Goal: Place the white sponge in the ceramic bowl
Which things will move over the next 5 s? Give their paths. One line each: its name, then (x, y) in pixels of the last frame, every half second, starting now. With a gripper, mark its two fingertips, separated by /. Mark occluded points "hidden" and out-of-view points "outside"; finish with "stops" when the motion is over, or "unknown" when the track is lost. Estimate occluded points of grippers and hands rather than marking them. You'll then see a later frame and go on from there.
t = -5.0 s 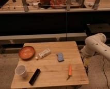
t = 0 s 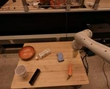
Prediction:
robot's right gripper: (73, 56)/(70, 45) (72, 56)/(69, 45) (71, 56)/(68, 45) (70, 56)/(66, 45) (69, 56)/(65, 46) (68, 57)/(64, 47) (67, 58)/(62, 48) (66, 58)/(61, 49) (65, 59)/(60, 50) (65, 60)/(60, 51) (64, 60)/(59, 51)

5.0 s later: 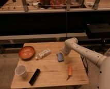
blue-gray sponge: (60, 57) (60, 57) (60, 57) (60, 56) (59, 56) (59, 56) (59, 56) (59, 55) (59, 55) stops
robot's right gripper: (64, 60)/(59, 51) (64, 61)/(59, 52) (64, 61)/(59, 52) (63, 61)/(58, 52) (63, 61)/(58, 52) (63, 60)/(58, 52) (63, 60)/(58, 53) (62, 58)/(59, 54) (61, 55)/(60, 54) (60, 55)/(59, 54) (60, 55)/(59, 53)

